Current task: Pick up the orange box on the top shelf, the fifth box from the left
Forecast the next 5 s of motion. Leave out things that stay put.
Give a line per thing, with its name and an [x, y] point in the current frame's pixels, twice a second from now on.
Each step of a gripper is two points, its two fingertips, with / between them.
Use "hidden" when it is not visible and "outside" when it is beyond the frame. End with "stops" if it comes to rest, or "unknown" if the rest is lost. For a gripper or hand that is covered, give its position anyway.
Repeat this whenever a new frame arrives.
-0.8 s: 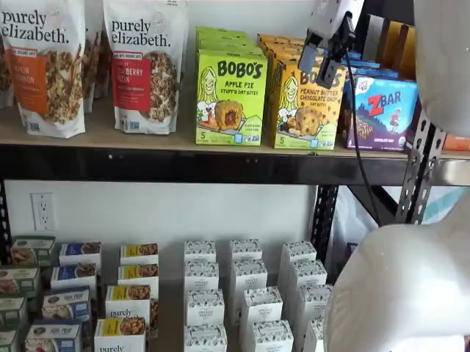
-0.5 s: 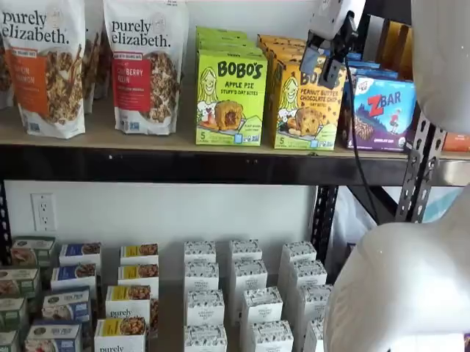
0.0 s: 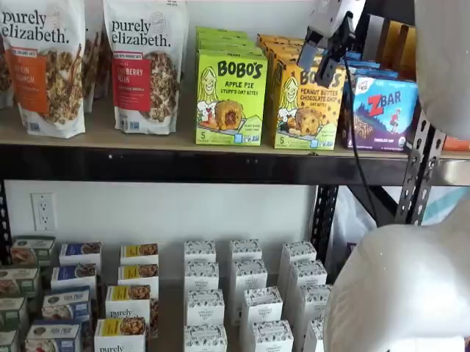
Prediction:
robot gripper: [303, 69]/[322, 85] [300, 55]/[314, 78] [294, 51]/[306, 75] [289, 47]/[299, 73] [287, 51]/[296, 78] [287, 58]/[297, 85] [288, 63]/[298, 90] [289, 67]/[300, 95] [291, 68]/[301, 96] [291, 70]/[300, 96] [291, 73]/[298, 95]

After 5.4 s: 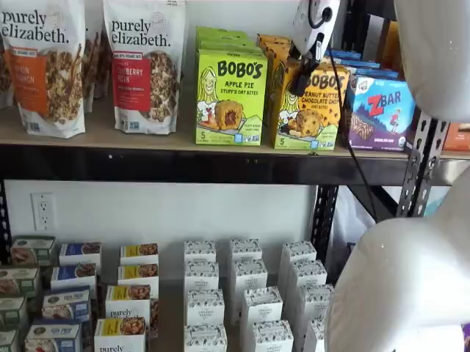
orange Bobo's peanut butter box: [308, 105] [308, 105] [308, 105] [308, 105] [309, 105] [311, 104] [315, 99] [321, 92] [331, 91] [341, 91] [348, 98]
robot gripper: [291, 79]/[296, 94] [291, 79]/[296, 94] [291, 79]/[295, 94] [291, 79]/[294, 94] [291, 80]/[294, 94] [292, 78]/[297, 92] [295, 70]/[301, 85] [300, 62]/[307, 76] [309, 59]/[317, 73] [318, 59]/[327, 73] [324, 64]/[333, 79]

